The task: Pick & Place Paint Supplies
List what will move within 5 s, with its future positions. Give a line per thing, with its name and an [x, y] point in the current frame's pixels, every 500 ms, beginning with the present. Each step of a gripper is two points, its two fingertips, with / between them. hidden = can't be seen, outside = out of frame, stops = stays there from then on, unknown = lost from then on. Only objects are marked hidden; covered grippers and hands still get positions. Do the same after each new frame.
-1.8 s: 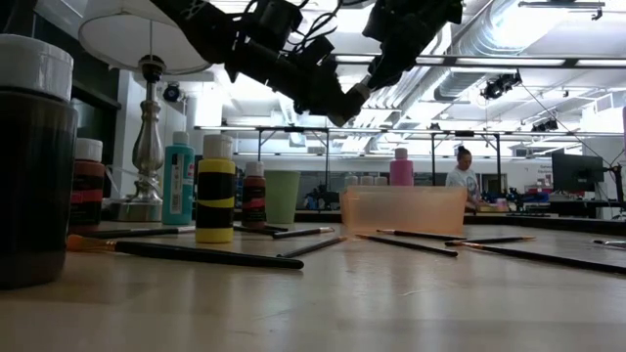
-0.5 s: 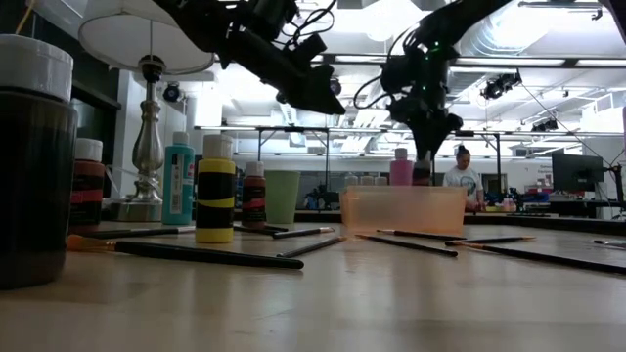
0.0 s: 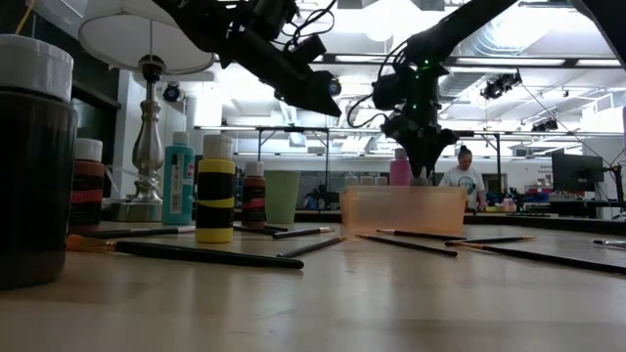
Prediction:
robot's left gripper: [327, 111]/[339, 112] [327, 111]/[339, 113] [325, 100]/[336, 102] [311, 73]/[322, 72] [283, 57]/[294, 47] [252, 84]/[259, 73] [255, 121]/[260, 112] [243, 134]/[249, 125] [252, 153]/[252, 146] [259, 158]/[251, 153] [264, 173]/[256, 169]
robot's right gripper: [417, 176]/[424, 177] [414, 177]/[422, 177] [413, 176]/[423, 178] [414, 164]/[424, 166] [417, 124]/[426, 130] [418, 82]/[426, 90] [431, 33]/[433, 48] [477, 38]/[472, 53] stops

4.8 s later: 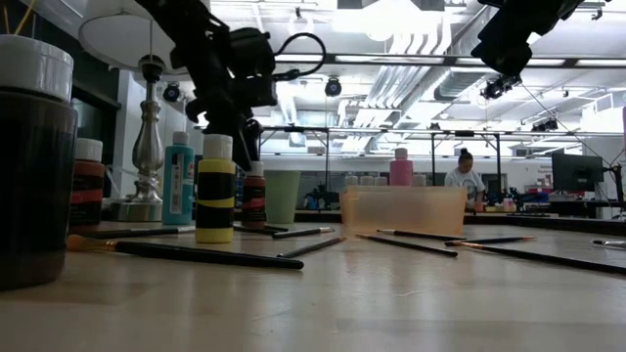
red-brown paint bottle: [253, 196] [267, 181] [280, 165] [308, 144] [347, 140] [359, 166] [357, 176] [354, 186] [355, 187] [358, 176] [361, 158]
robot's left gripper: [261, 170]/[253, 166] [265, 172]/[258, 168] [265, 167]/[262, 165] [313, 106]/[313, 104] [350, 117]/[353, 117] [354, 149]/[359, 149] [345, 159]/[353, 160] [345, 172]/[353, 172] [345, 171]/[354, 170] [349, 167]/[357, 165] [353, 137]/[361, 134]

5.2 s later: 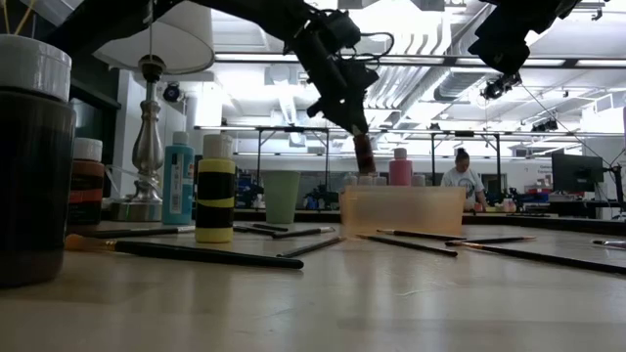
red-brown paint bottle: [363, 150] [356, 190] [354, 200] stops
robot's left gripper: [356, 136]/[364, 133] [352, 171]/[360, 169] [347, 182]/[355, 181] [346, 181]/[354, 181] [344, 181]/[358, 180] [346, 155]/[358, 153] [350, 118]/[360, 112] [328, 96]/[339, 88] [285, 86]/[294, 76] [230, 93]/[225, 76] [215, 120]/[188, 104]

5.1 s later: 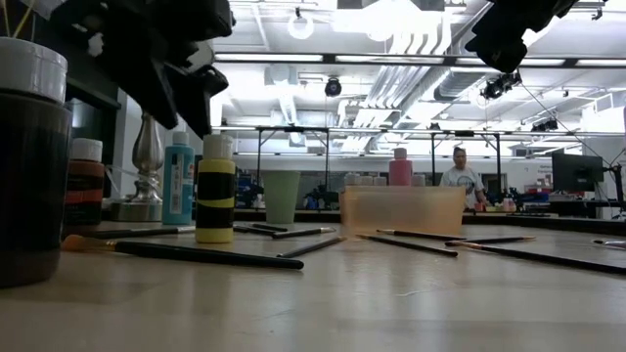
yellow paint bottle with black stripes: [215, 190] [215, 190] [216, 190] [224, 183] [267, 147] [340, 119] [382, 143] [377, 177] [374, 195] [372, 198] [372, 201]
robot's left gripper: [219, 125]/[188, 108] [242, 136]/[215, 122] [242, 146]/[224, 134] [238, 143]/[230, 137] [283, 92]/[283, 84] [344, 87]/[350, 82] [376, 129]/[384, 127] [369, 159]/[376, 159] [369, 172]/[376, 172] [366, 174]/[373, 175] [366, 182]/[374, 183]

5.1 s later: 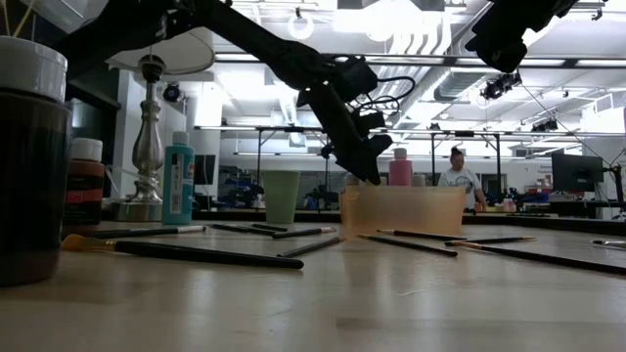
robot's left gripper: [366, 182]/[373, 183] [364, 183]/[371, 184] [360, 185]/[373, 187] [364, 170]/[376, 171] [364, 148]/[376, 149] [361, 110]/[373, 109] [330, 92]/[342, 87] [197, 98]/[212, 88] [80, 100]/[96, 94] [63, 115]/[69, 110] [62, 98]/[65, 92]

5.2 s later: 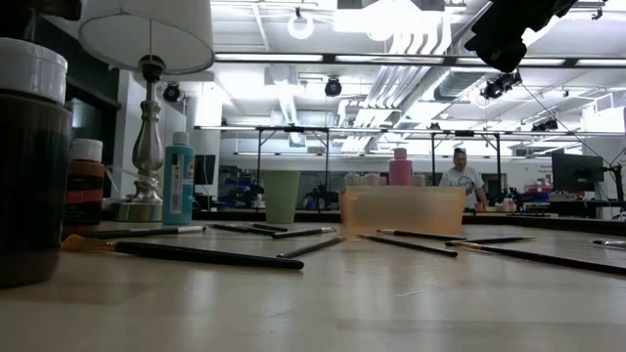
red-brown paint bottle: [84, 189] [84, 189] [84, 189] [84, 189] [84, 189] [84, 189] [85, 189] [146, 152] [222, 123] [327, 131] [361, 160]
robot's left gripper: [45, 100]/[45, 85] [42, 83]/[37, 60] [68, 86]/[38, 63] [87, 122]/[83, 105] [91, 148]/[97, 136] [93, 145]/[98, 135] [94, 143]/[97, 138] [123, 113]/[126, 105] [228, 89]/[233, 82] [332, 100]/[340, 96] [354, 138]/[361, 136]

